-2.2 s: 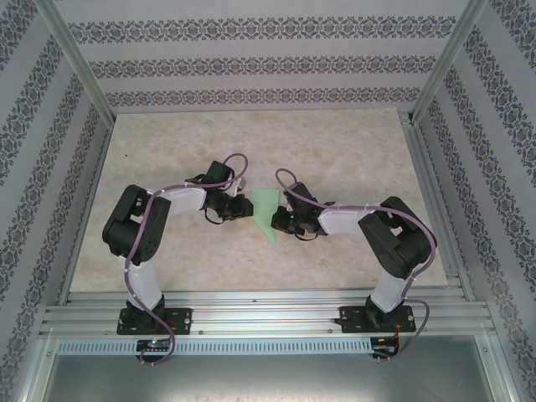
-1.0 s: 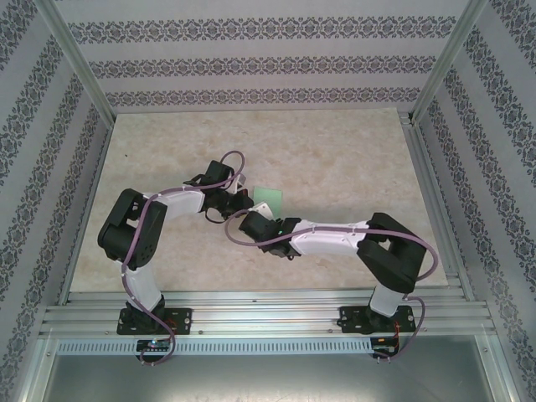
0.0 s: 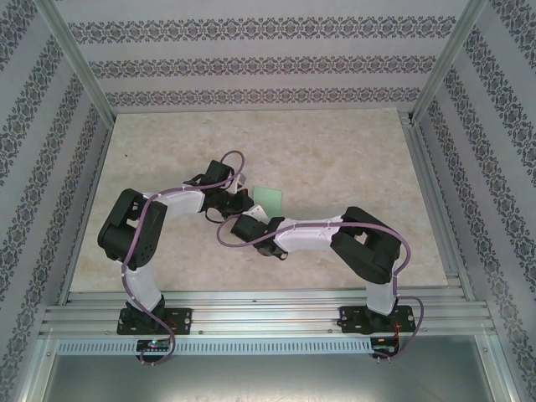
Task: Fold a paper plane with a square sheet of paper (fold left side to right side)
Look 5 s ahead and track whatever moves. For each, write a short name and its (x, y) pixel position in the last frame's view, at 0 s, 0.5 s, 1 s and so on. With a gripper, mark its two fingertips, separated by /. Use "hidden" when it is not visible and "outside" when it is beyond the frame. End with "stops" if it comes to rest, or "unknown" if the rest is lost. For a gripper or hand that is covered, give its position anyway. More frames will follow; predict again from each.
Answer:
robot's left gripper: (255, 211)/(255, 211) (256, 208)/(256, 208) (257, 208)/(257, 207) (257, 207)/(258, 207) (258, 205)/(259, 204) (260, 204)/(260, 204) (263, 205)/(263, 205) (263, 205)/(263, 205) (263, 205)/(263, 205) (250, 210)/(261, 204) (238, 206)/(248, 200)
robot's right gripper: (269, 233)/(275, 229) (270, 223)/(278, 220) (264, 229)/(271, 225) (271, 229)/(272, 228) (273, 232)/(273, 232) (278, 226)/(280, 225) (268, 230)/(276, 226) (265, 229)/(273, 226) (269, 228)/(272, 226) (269, 225)/(269, 225) (267, 229)/(268, 229)

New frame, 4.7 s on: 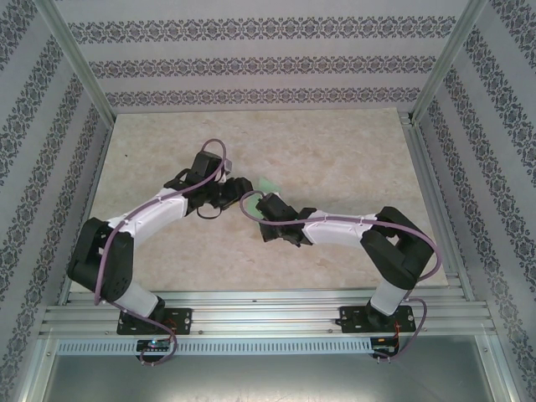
robot's left gripper: (241, 200)/(253, 194) (240, 210)/(249, 204) (253, 215)/(256, 213) stops
robot's right gripper: (268, 225)/(268, 225) (269, 231)/(269, 230) (269, 231)/(270, 231) (268, 229)/(273, 229) (265, 227)/(273, 225) (273, 233)/(280, 229) stops

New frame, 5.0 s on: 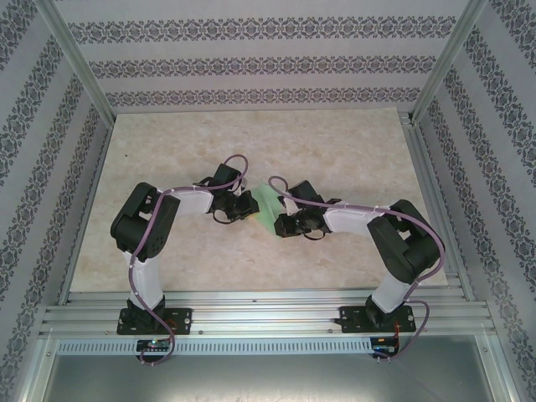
robot's left gripper: (256, 213)/(258, 212) (252, 214)/(257, 211) (256, 207)/(261, 205) (266, 209)/(270, 207) stops
robot's right gripper: (276, 231)/(277, 231) (274, 231)/(276, 231) (274, 231)/(276, 231) (273, 230)/(276, 231) (278, 223)/(284, 224) (275, 219)/(281, 220) (272, 202)/(276, 204) (272, 201)/(275, 203) (272, 201)/(275, 202) (273, 203)/(273, 203) (277, 204)/(277, 204)

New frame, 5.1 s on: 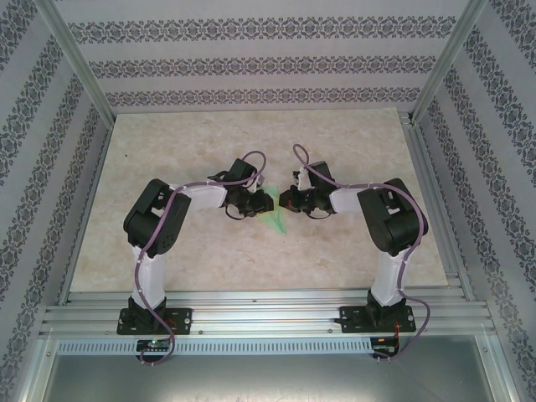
robot's right gripper: (277, 204)/(277, 204) (279, 202)/(279, 202) (279, 203)/(279, 203) (279, 202)/(279, 202) (278, 202)/(279, 203) (281, 199)/(286, 200) (278, 218)/(284, 219) (278, 222)/(283, 223) stops

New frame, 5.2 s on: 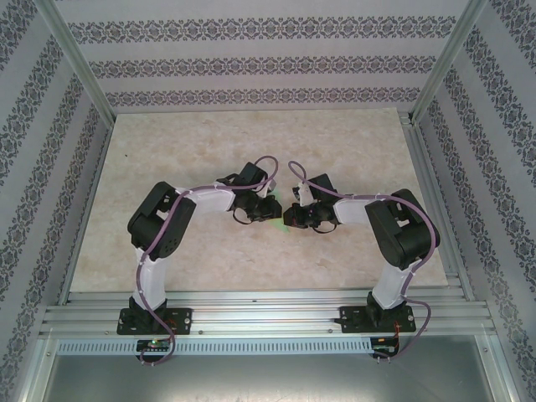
robot's right gripper: (282, 223)/(283, 223) (282, 223)/(283, 223) (284, 220)/(287, 220) (281, 224)/(283, 224) (283, 226)/(284, 227) (284, 234)/(284, 234) (288, 236)/(288, 236) (284, 234)/(284, 234) (284, 234)/(285, 234) (280, 220)/(280, 220) (282, 228)/(282, 228)

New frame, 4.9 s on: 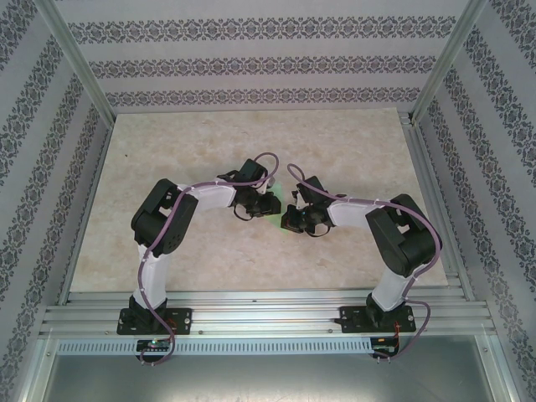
robot's left gripper: (273, 213)/(278, 212) (270, 205)/(275, 204) (259, 192)/(265, 190) (245, 177)/(250, 175) (256, 182)/(260, 181) (268, 193)/(272, 192) (267, 193)/(272, 192) (267, 193)/(272, 193) (269, 194)/(273, 194) (267, 192)/(274, 191) (257, 190)/(265, 187)
robot's right gripper: (282, 228)/(282, 228) (282, 228)/(282, 228) (282, 228)/(282, 228) (282, 228)/(282, 228) (282, 229)/(283, 230) (285, 230)/(286, 230) (274, 212)/(274, 212) (278, 219)/(278, 219) (288, 234)/(288, 234) (296, 234)/(303, 237) (287, 208)/(297, 211)

